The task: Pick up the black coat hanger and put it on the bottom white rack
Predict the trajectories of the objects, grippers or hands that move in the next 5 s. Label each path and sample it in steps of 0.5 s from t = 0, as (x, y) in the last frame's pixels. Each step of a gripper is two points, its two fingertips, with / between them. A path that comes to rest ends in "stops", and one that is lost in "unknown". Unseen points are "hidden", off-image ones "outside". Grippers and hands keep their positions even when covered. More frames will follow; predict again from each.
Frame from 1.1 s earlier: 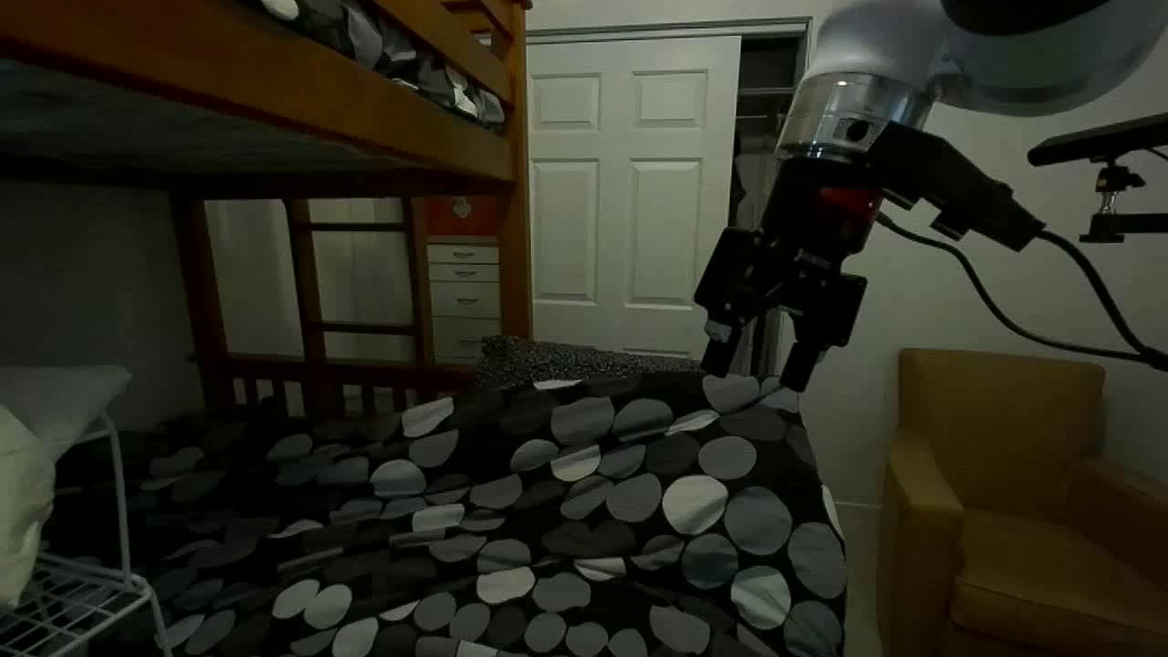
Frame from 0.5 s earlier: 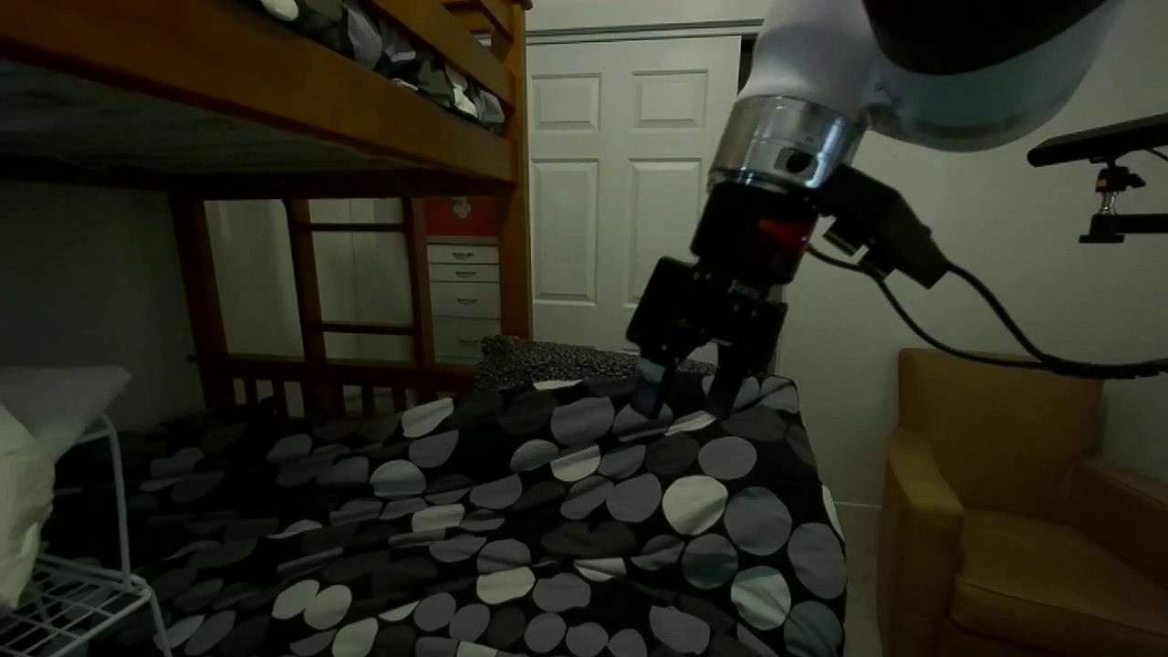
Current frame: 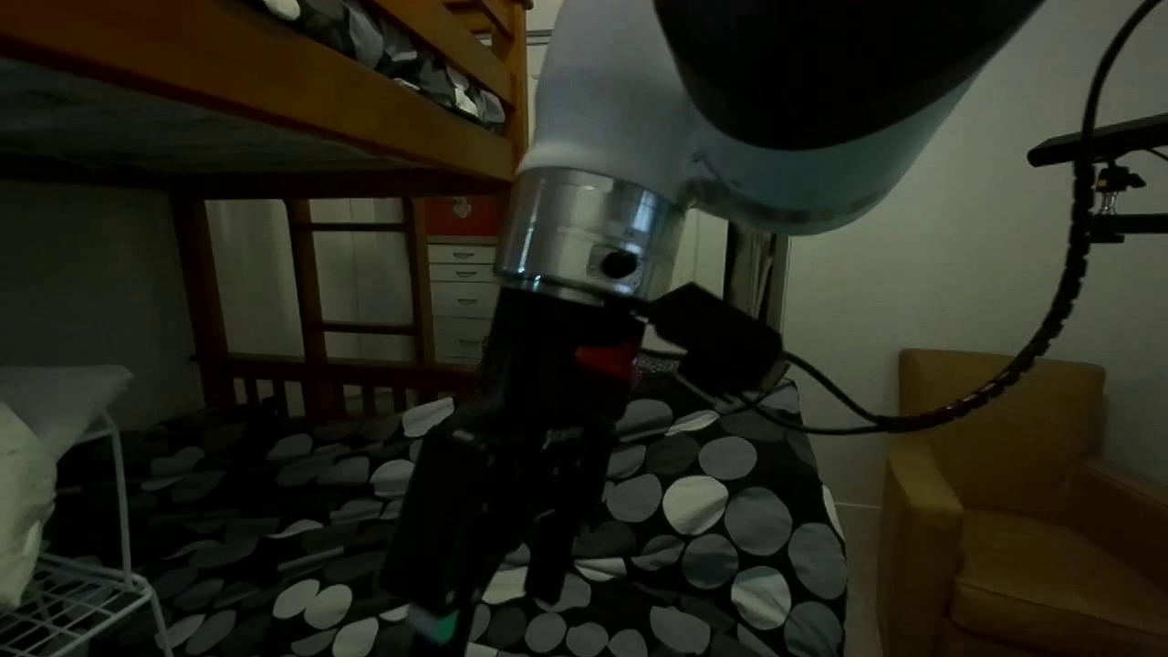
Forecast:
gripper: (539, 596)/outside (476, 652)/outside outside outside outside outside outside outside outside outside outside

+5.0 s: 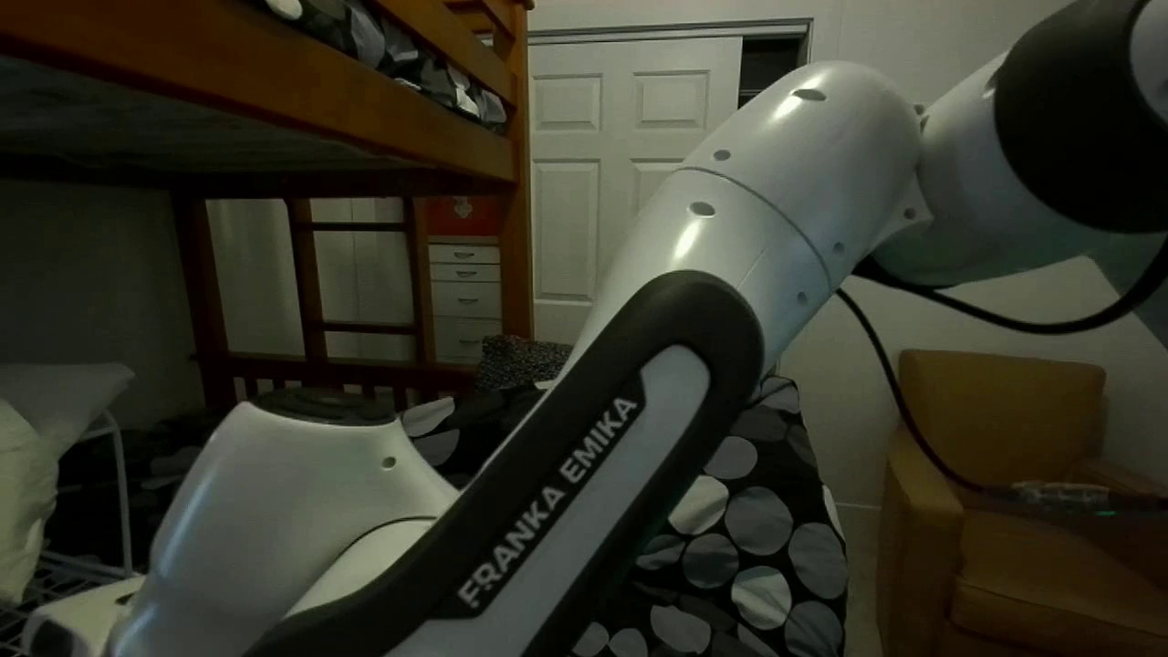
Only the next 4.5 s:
gripper: outside outside outside outside outside outside outside outside outside (117, 625)/outside

